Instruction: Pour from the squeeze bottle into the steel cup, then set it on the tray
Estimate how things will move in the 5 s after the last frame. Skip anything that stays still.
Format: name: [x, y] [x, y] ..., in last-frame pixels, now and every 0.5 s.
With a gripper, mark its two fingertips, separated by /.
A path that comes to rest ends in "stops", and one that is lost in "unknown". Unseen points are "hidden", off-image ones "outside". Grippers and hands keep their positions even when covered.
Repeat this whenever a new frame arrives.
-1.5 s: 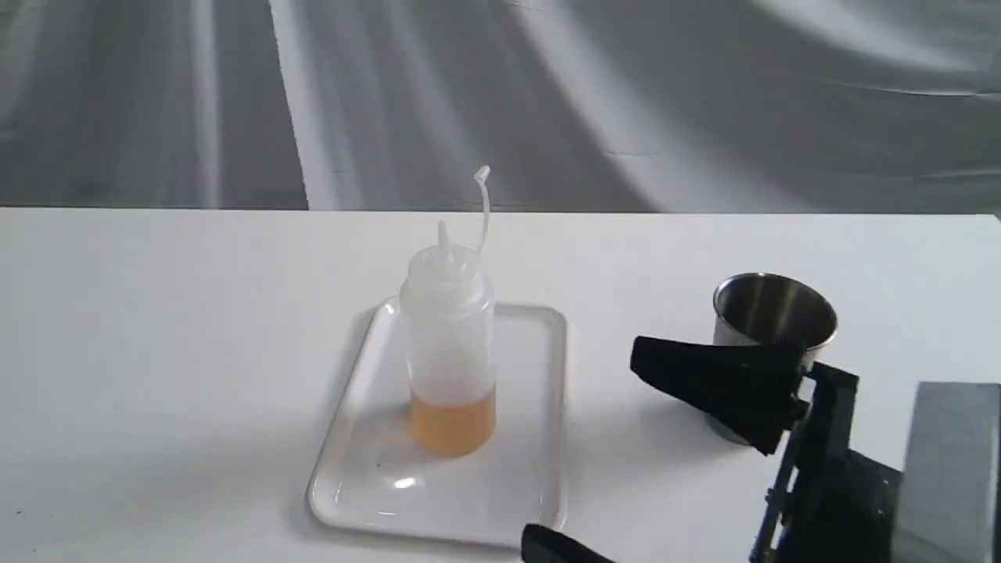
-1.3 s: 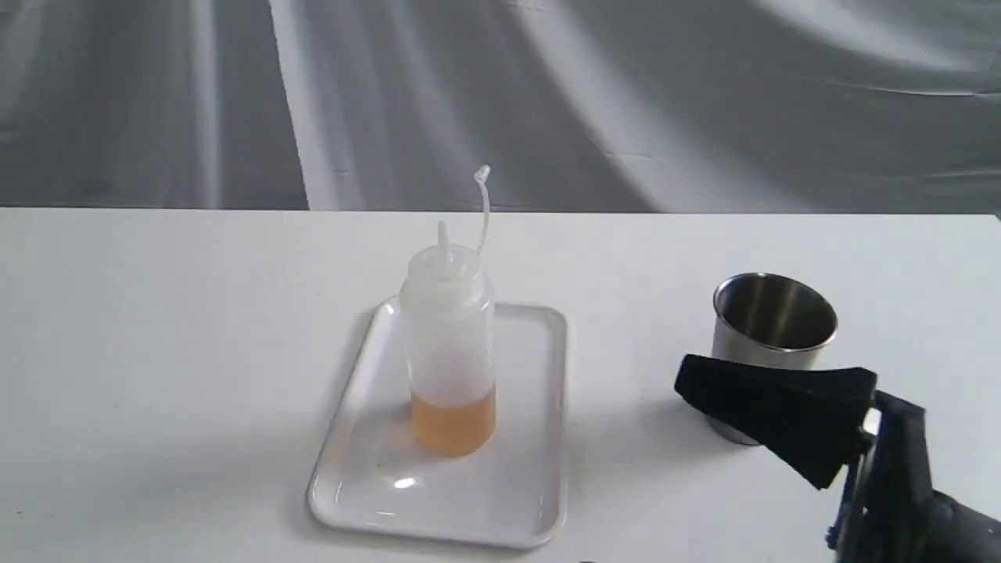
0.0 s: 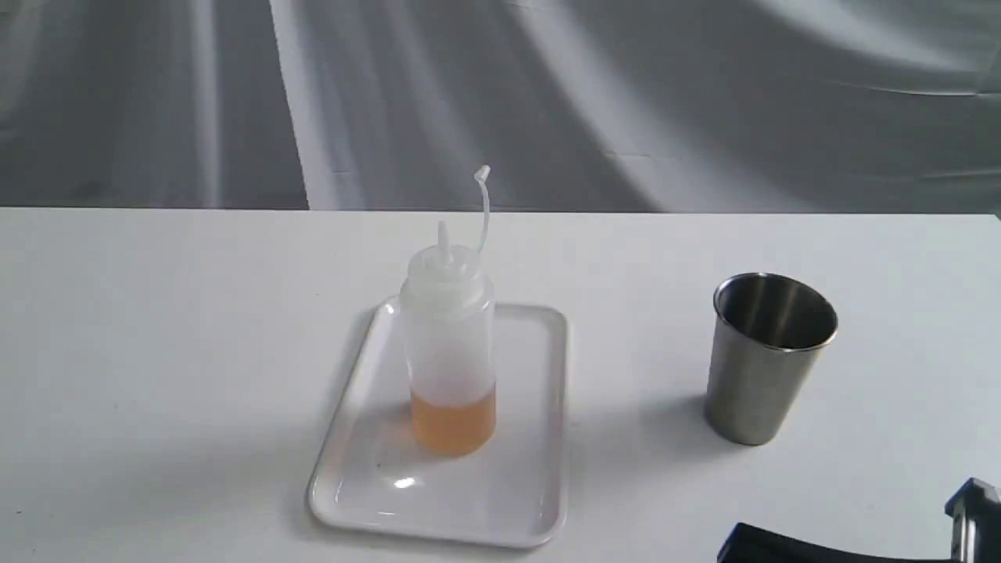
robot's right gripper: [722, 545]/[722, 545] [715, 554]/[715, 554] [718, 546]/[718, 546] [791, 518]/[791, 518] [913, 468]/[913, 468] outside outside outside outside outside outside

